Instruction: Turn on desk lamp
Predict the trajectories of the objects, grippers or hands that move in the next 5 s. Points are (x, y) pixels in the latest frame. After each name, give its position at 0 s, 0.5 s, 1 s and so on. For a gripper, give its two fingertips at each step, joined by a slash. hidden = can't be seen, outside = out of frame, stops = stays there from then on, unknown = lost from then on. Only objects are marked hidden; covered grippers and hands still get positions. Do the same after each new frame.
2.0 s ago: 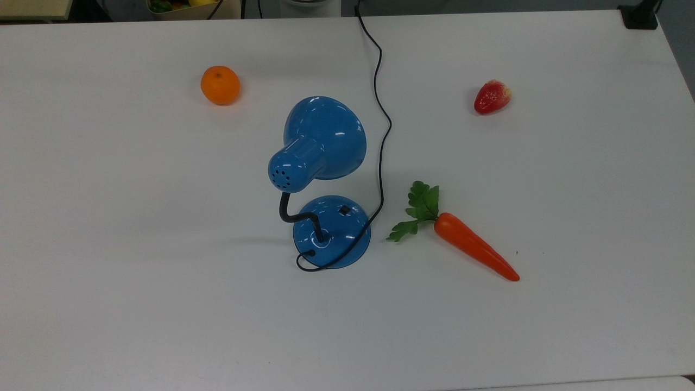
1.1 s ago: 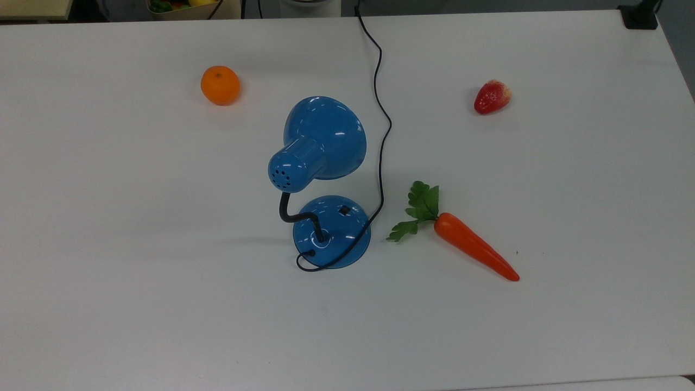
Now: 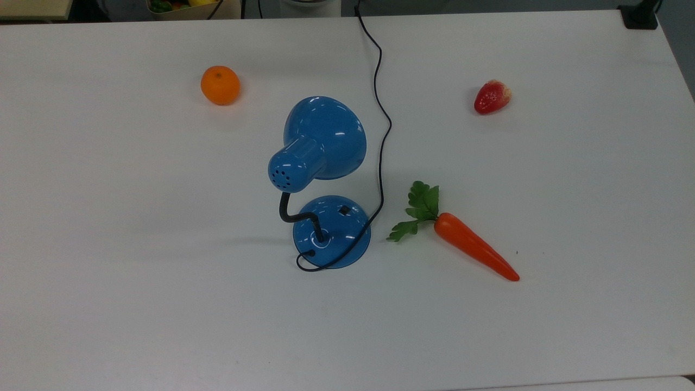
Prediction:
black robot gripper: outside outside (222, 15)/(228, 13) (260, 52)/(267, 50) (304, 95)/(310, 94) (329, 124)/(336, 124) (338, 149)/(344, 150) (339, 171)/(345, 172) (338, 196)/(343, 197) (339, 205)/(345, 206) (339, 210)/(344, 211)

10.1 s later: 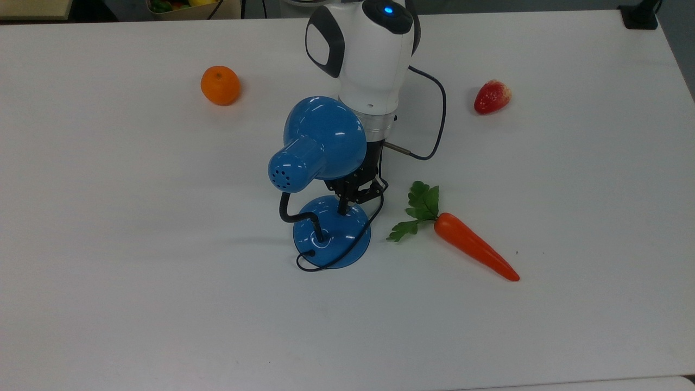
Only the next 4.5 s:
black robot gripper: (339, 213)/(344, 214) (340, 214)/(345, 215) (340, 215)/(346, 216) (340, 219)/(346, 220) (339, 210)/(345, 211) (334, 177)/(340, 178) (319, 125)/(325, 126) (286, 68)/(296, 69) (251, 43)/(274, 45) outside

